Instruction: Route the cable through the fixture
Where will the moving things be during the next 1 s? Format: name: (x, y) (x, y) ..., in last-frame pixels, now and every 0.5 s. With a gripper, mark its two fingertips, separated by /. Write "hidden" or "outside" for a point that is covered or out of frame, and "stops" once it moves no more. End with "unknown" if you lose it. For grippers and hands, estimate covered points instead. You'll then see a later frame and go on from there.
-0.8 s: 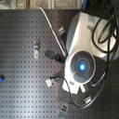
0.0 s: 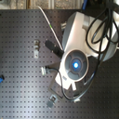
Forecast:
white cable: (68, 58) (67, 53) (64, 47)
robot's right gripper: (69, 62)/(69, 61) (68, 58)/(69, 57) (63, 51)/(63, 50)

